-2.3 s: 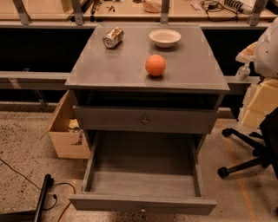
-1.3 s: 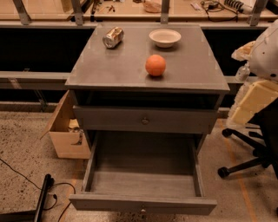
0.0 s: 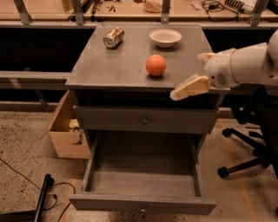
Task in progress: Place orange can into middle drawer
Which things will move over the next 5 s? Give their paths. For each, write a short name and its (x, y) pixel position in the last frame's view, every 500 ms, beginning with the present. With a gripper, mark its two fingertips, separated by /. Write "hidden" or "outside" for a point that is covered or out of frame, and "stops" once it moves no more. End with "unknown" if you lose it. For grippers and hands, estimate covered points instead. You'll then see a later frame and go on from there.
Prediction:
orange fruit: (156, 65) (156, 65) (156, 65) (156, 65) (156, 65) (156, 65) (156, 65) (157, 66) (161, 77) (164, 87) (165, 91)
robot gripper: (172, 96)/(199, 57) (170, 92)/(197, 55) (167, 88)/(195, 54) (158, 84)/(187, 54) (152, 80)/(179, 55) (148, 76)/(170, 55) (146, 71)/(160, 58) (148, 73)/(161, 58) (152, 85)/(162, 67) (156, 96)/(164, 77) (156, 100)/(165, 80)

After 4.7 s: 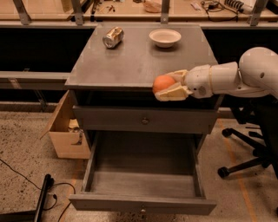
orange fruit: (165, 87) (165, 95) (165, 109) (160, 135) (156, 156) (154, 158) (147, 164) (140, 170) (135, 172) (133, 173) (131, 175)
robot gripper: (156, 96)/(164, 77) (156, 105)/(165, 84) (156, 118)/(164, 98) (152, 146)/(159, 124) (149, 167)/(155, 146) (147, 169)/(153, 148) (140, 174)/(146, 154) (134, 179)/(140, 160) (129, 181)/(135, 163) (127, 183)/(133, 164) (125, 185)/(132, 166)

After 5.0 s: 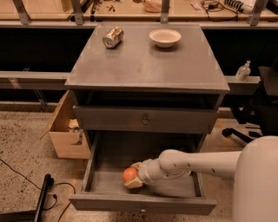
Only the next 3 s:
orange fruit: (131, 175) (131, 176) (131, 177) (141, 185) (151, 186) (162, 181) (169, 174)
robot gripper: (125, 185)/(132, 166) (125, 186)/(131, 167) (125, 187)/(132, 167) (127, 190)/(136, 161) (132, 185)/(139, 162) (146, 175)/(152, 161) (162, 165)/(164, 162)

